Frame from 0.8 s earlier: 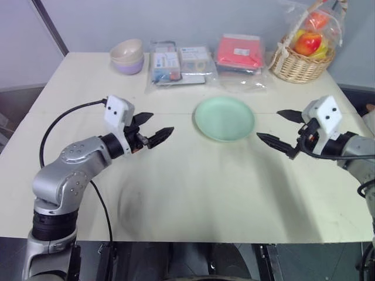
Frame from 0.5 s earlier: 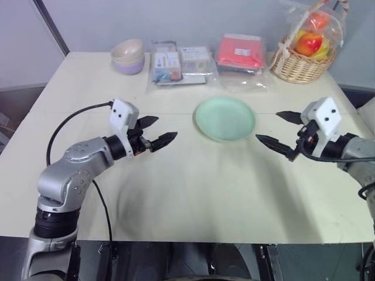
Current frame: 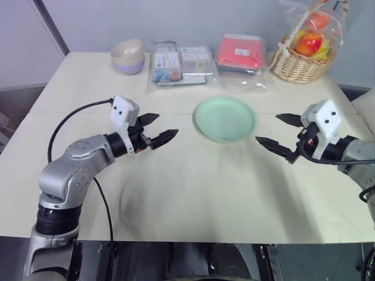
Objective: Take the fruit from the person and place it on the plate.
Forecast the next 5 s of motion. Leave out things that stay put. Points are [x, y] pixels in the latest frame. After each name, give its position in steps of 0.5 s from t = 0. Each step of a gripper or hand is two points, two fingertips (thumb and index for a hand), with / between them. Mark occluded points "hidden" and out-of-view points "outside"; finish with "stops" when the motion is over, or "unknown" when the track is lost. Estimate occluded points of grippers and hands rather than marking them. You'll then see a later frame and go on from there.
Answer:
yellow mango: hidden [371, 84] [248, 77] [171, 74] [169, 71] [166, 70] [167, 70] [184, 86] [210, 111] [222, 123] [222, 116]
left gripper: [160, 115]/[179, 129] [162, 114]/[180, 129] [160, 107]/[180, 120] [153, 87]/[175, 93] [156, 80]/[178, 85] [157, 77]/[181, 81] [158, 78]/[182, 82] [176, 91]/[194, 99] [204, 111]/[215, 126] [214, 119]/[223, 135] [201, 101]/[214, 116]
right gripper: [275, 116]/[255, 137] [275, 116]/[255, 137] [275, 116]/[255, 137] [276, 114]/[256, 136] [276, 113]/[256, 135] [277, 113]/[255, 134] [277, 114]/[255, 135] [279, 118]/[256, 138] [282, 125]/[256, 144] [285, 129]/[258, 146] [285, 127]/[258, 146]
person's hand: outside [357, 83]/[363, 84] [241, 71]/[236, 69] [168, 66]/[157, 63] [166, 63]/[155, 60] [163, 63]/[152, 58] [173, 58]/[158, 45] [234, 72]/[217, 58] [322, 101]/[306, 93] [356, 114]/[339, 107] [350, 114]/[334, 105]

